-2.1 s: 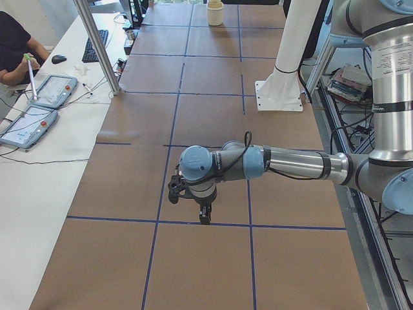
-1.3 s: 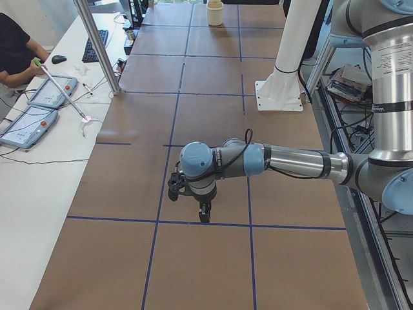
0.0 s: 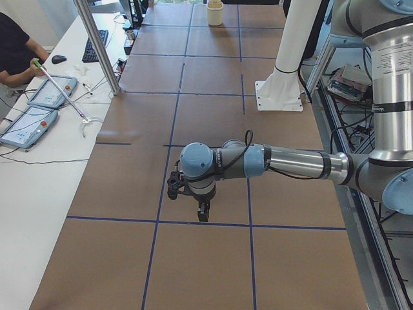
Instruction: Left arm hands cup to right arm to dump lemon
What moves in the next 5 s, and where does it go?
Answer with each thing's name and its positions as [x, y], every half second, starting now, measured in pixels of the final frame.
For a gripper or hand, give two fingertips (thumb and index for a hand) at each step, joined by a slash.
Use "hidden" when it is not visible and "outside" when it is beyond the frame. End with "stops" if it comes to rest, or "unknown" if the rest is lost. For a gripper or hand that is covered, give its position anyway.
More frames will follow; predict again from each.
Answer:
white mug: hidden hidden hidden [194, 178] [193, 171] [192, 163] [190, 151] [186, 105] [188, 91] [190, 78] [194, 69]
human hand on the right: outside outside outside [6, 26]/[5, 30] [5, 22]/[3, 24] [4, 17]/[1, 16] [3, 13]/[0, 10] stops
robot's left gripper: [206, 216]/[208, 192] [200, 202]/[201, 180] [194, 189]/[194, 170] [191, 194]/[192, 176] [193, 191]/[195, 174] [195, 184]/[196, 178] [191, 157]/[191, 157] [188, 108]/[188, 108] [194, 84]/[194, 83] [197, 76]/[197, 76] [199, 70]/[198, 69]
robot's right gripper: [223, 5]/[221, 0] [223, 5]/[221, 1] [223, 6]/[221, 2] [223, 6]/[221, 3] [223, 6]/[221, 3] [222, 7]/[220, 4] [214, 15]/[211, 12] [201, 35]/[197, 31] [204, 52]/[200, 46] [212, 67]/[207, 59] [212, 68]/[207, 59]

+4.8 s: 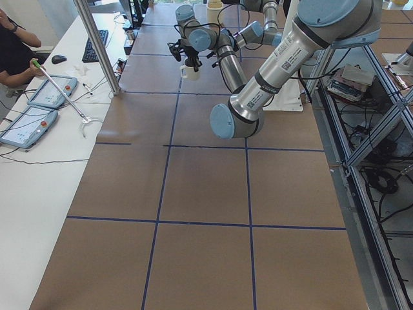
white mug: [191, 70] [197, 68] [200, 66] [202, 65] [204, 64] [205, 63] [206, 62] [206, 61] [206, 57] hidden hidden
robot's left gripper: [197, 72]/[196, 72] [202, 68]/[202, 68] [207, 66]/[207, 66] [209, 66]/[209, 65] [210, 65]/[210, 65] [211, 64]/[211, 63] [213, 64]/[212, 63] [216, 64]/[210, 56] [218, 62]/[211, 51] stops
robot's right gripper: [212, 68]/[207, 60] [212, 69]/[207, 59] [212, 70]/[207, 61] [212, 71]/[207, 61] [211, 71]/[206, 61] [211, 72]/[206, 62] [210, 72]/[206, 63] [210, 72]/[206, 63] [210, 64]/[206, 56] [213, 39]/[210, 36] [216, 18]/[213, 19]

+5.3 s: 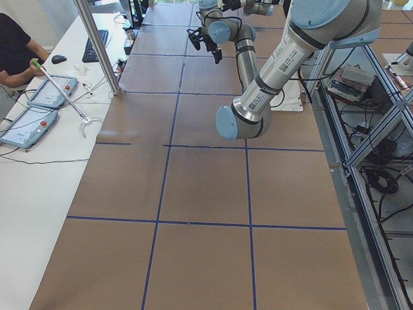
robot's left gripper: [217, 64]/[209, 53] [217, 63]/[210, 52] [217, 64]/[209, 53] [216, 64]/[208, 53] [216, 65]/[208, 53] [214, 68]/[206, 57] [212, 69]/[204, 58] stops
robot's right gripper: [217, 13]/[215, 15] [219, 5]/[217, 10] [220, 0]/[220, 8] outside/[221, 7] outside/[220, 6] outside/[219, 6] outside/[220, 3] outside outside/[220, 3] [215, 2]/[217, 14] [204, 11]/[205, 20]

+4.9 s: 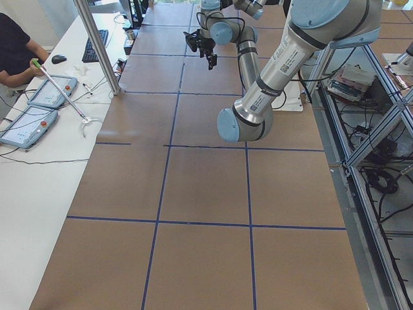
white mug: hidden hidden hidden [193, 54] [193, 59] [194, 63] [194, 63] [194, 63] [194, 62] [194, 61] [191, 62]
robot's left gripper: [210, 70]/[202, 59] [209, 70]/[202, 59] [206, 68]/[200, 56] [200, 64]/[195, 53] [201, 57]/[196, 46] [202, 58]/[197, 48] [201, 60]/[197, 53] [200, 63]/[197, 57] [199, 63]/[197, 60] [198, 61]/[198, 60] [195, 56]/[195, 56]
robot's right gripper: [206, 9]/[207, 19] [194, 25]/[195, 29] [187, 42]/[187, 40] [194, 62]/[193, 56] [196, 73]/[195, 65] [196, 73]/[195, 65] [196, 72]/[195, 64] [196, 71]/[195, 63] [196, 71]/[195, 63] [198, 73]/[197, 64] [201, 77]/[200, 68]

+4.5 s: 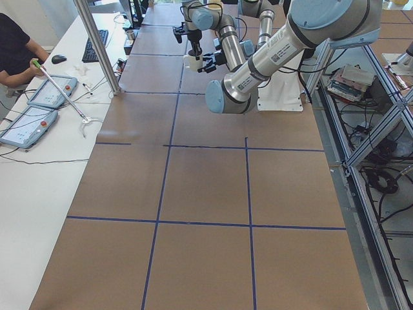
white mug: [194, 61] [191, 62] [188, 64] [190, 93] [191, 123] [191, 152] [192, 171] [196, 174] stops
robot's left gripper: [198, 61]/[198, 60] [196, 56]/[195, 56] [192, 64]/[192, 64] [190, 99]/[190, 98] [186, 140]/[186, 140] [189, 170]/[189, 169] [191, 175]/[191, 175] [195, 176]/[195, 175] [197, 178]/[197, 173] [194, 179]/[195, 161] [193, 177]/[195, 157]
robot's right gripper: [198, 73]/[197, 64] [201, 77]/[200, 68] [198, 75]/[196, 66] [192, 58]/[190, 51] [181, 28]/[181, 23] [187, 11]/[185, 5] [191, 8]/[189, 3] [191, 10]/[189, 5] [191, 10]/[189, 5] [192, 10]/[190, 5] [192, 2]/outside

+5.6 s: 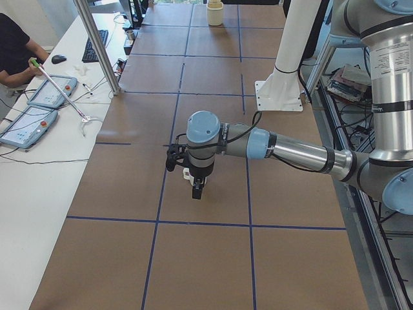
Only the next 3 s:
robot's left gripper: [198, 196]/[202, 174] [204, 204]/[207, 181] [204, 211]/[206, 187] [203, 211]/[206, 187] [204, 207]/[206, 183] [205, 211]/[207, 187] [205, 216]/[207, 191]
robot's right gripper: outside outside [219, 5]/outside stops

